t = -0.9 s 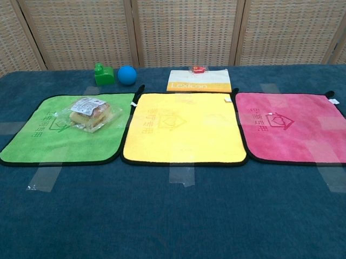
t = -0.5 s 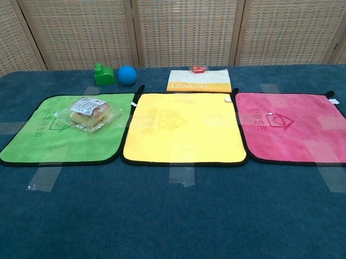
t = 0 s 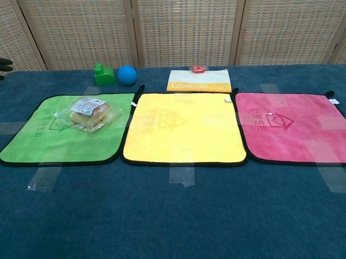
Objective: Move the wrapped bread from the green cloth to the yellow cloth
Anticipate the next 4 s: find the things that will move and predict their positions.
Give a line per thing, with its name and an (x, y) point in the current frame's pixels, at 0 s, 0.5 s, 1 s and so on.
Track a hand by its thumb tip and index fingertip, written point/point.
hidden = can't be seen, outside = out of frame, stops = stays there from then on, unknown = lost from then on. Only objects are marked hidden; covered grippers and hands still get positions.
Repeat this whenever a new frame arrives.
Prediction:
wrapped bread: (89, 114) (89, 114) (93, 114) (129, 116) (158, 119) (180, 121) stops
robot hand: (4, 78)/(12, 62) (33, 93)/(46, 75) (61, 102)/(74, 85) (99, 104)/(114, 90) (131, 107)/(143, 92) (154, 107)/(165, 92) (97, 96)/(103, 59) (62, 89)/(66, 39) outside

